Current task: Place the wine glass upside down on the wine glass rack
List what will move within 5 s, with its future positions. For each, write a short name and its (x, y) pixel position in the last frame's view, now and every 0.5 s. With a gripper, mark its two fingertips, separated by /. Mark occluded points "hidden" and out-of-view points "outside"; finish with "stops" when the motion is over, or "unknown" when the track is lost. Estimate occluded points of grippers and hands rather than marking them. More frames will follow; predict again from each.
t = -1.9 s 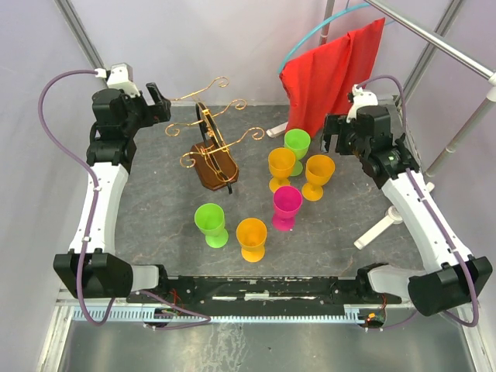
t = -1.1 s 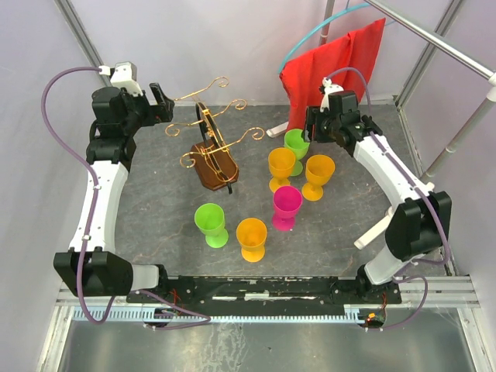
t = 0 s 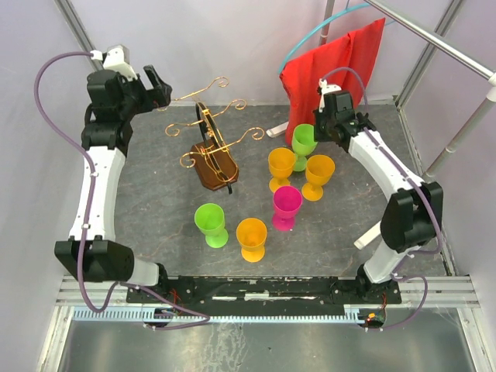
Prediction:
green plastic wine glass: (304, 146) (315, 111) (276, 92) (234, 79) (198, 78) (183, 90) (183, 91) (182, 96) stops
robot's left gripper: (144, 94)/(170, 88) (145, 94)/(165, 76) (156, 90)/(163, 63) (168, 93)/(165, 64) (171, 94)/(167, 69) (176, 90)/(172, 72) (174, 87)/(172, 77) (176, 90)/(173, 77) (175, 86)/(173, 78) stops
robot's right gripper: (318, 134)/(318, 134) (340, 101)/(340, 101) (310, 77)/(310, 77) (255, 70)/(255, 70) (221, 72)/(221, 72) (203, 82)/(203, 82) (202, 83)/(202, 83) (200, 88)/(200, 88) (199, 91)/(199, 91) (194, 92)/(194, 92) (195, 93)/(195, 93)

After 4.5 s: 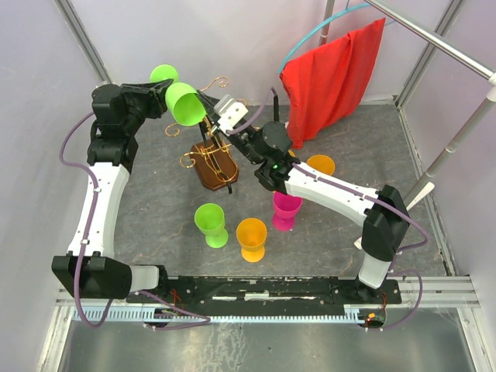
green plastic wine glass: (181, 98) (181, 97) (178, 93) (154, 92) (141, 111) (149, 137) (155, 143) (163, 143) (171, 140) (176, 133) (176, 133)
robot's left gripper: (174, 85)/(173, 81) (175, 83)/(174, 80) (178, 76)/(177, 74) (141, 68)/(141, 67) (129, 85)/(130, 85) (140, 117)/(141, 117) (147, 120)/(149, 120) (158, 122)/(160, 122) (169, 117)/(171, 117) (174, 111)/(175, 111) (173, 113)/(175, 113)
robot's right gripper: (194, 92)/(194, 92) (195, 94)/(195, 94) (197, 112)/(204, 103) (211, 119)/(228, 101) (231, 123)/(248, 104) (244, 124)/(262, 105) (244, 128)/(262, 109) (240, 131)/(257, 111) (239, 133)/(255, 113) (242, 129)/(258, 109) (244, 127)/(259, 107)

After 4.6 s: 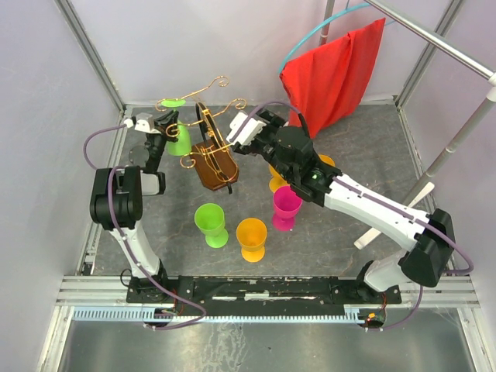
green plastic wine glass: (177, 131) (176, 133) (174, 133) (174, 129) (173, 127) (168, 131) (163, 135) (163, 137) (165, 137) (165, 133) (161, 133)
robot's left gripper: (174, 110)/(176, 111) (172, 114)/(174, 115) (171, 112)/(173, 112) (171, 106)/(172, 106) (168, 107)/(170, 107) (161, 114)/(162, 114) (156, 117)/(158, 117) (155, 121)/(156, 121) (160, 122)/(161, 122) (156, 120)/(170, 121) (151, 135)/(171, 136)

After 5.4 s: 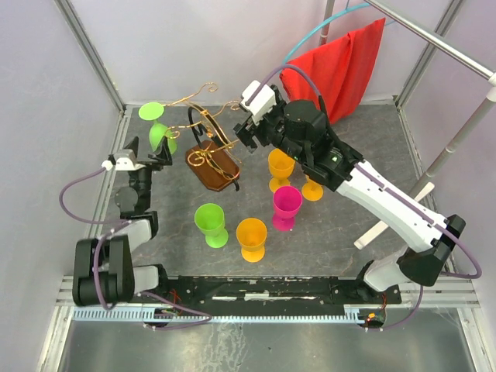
orange plastic wine glass: (318, 176) (318, 176) (318, 176) (318, 176) (318, 176) (319, 177) (323, 164) (325, 118) (267, 92) (207, 87) (188, 99)
robot's left gripper: (138, 136)/(164, 135) (124, 141)/(152, 137) (117, 94)/(147, 90) (125, 80)/(154, 77) (130, 83)/(157, 80) (131, 84)/(158, 81) (132, 87)/(155, 77) (134, 87)/(145, 64) (151, 99)/(147, 70) (164, 107)/(155, 80) (167, 106)/(158, 82)
robot's right gripper: (237, 126)/(257, 103) (253, 140)/(275, 120) (295, 131)/(321, 122) (329, 158)/(354, 155) (328, 163)/(349, 162) (329, 171)/(340, 171) (340, 163)/(340, 163) (353, 112)/(353, 112) (284, 70)/(284, 70) (222, 81)/(222, 81) (202, 88)/(202, 88)

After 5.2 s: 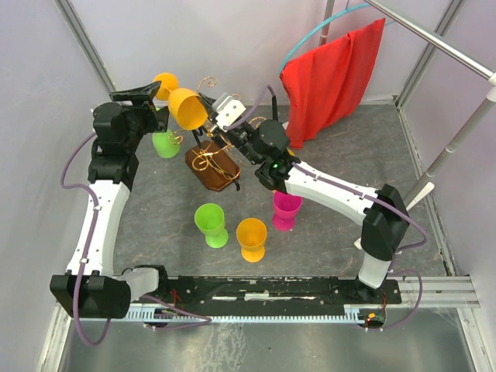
orange plastic wine glass: (182, 103) (172, 105) (172, 107) (176, 104) (170, 111) (157, 123) (159, 147) (164, 172) (171, 181) (180, 181) (180, 176)
robot's left gripper: (167, 105)/(159, 83) (168, 101)/(162, 86) (164, 93)/(163, 91) (167, 93)/(166, 91) (150, 80)/(149, 78) (149, 96)/(150, 95) (151, 119)/(153, 119) (160, 153)/(162, 153) (161, 158)/(163, 158) (174, 156)/(176, 156) (178, 151)/(180, 151)
robot's right gripper: (197, 94)/(197, 94) (186, 97)/(186, 97) (185, 99)/(185, 99) (186, 110)/(191, 104) (215, 127)/(232, 109) (235, 132)/(252, 115) (242, 137)/(259, 120) (247, 139)/(264, 122) (248, 143)/(265, 125) (250, 143)/(267, 125) (253, 141)/(270, 124)

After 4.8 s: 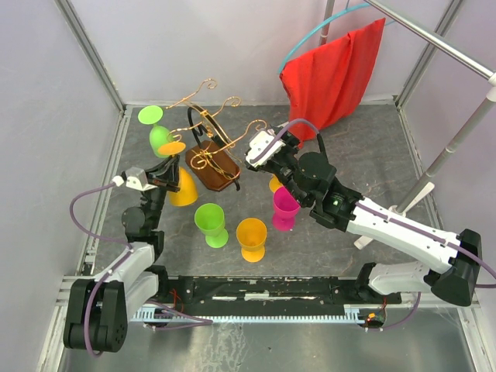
green plastic wine glass: (159, 133) (161, 135) (161, 134) (161, 131) (159, 130) (155, 132) (151, 135) (148, 136) (152, 137) stops
orange plastic wine glass: (179, 177) (183, 173) (189, 165) (191, 163) (187, 161) (188, 162) (190, 162) (192, 163) (191, 167) (189, 168) (184, 165)
robot's left gripper: (174, 154)/(176, 154) (181, 151)/(183, 151) (185, 141)/(187, 141) (188, 139)/(189, 139) (182, 139)/(184, 139) (182, 142)/(184, 142) (187, 142)/(189, 143) (190, 140)/(191, 141) (190, 144)/(191, 145) (185, 145)/(187, 146) (177, 144)/(179, 145)
robot's right gripper: (252, 142)/(269, 124) (253, 142)/(270, 124) (255, 141)/(271, 123) (260, 141)/(276, 123) stops

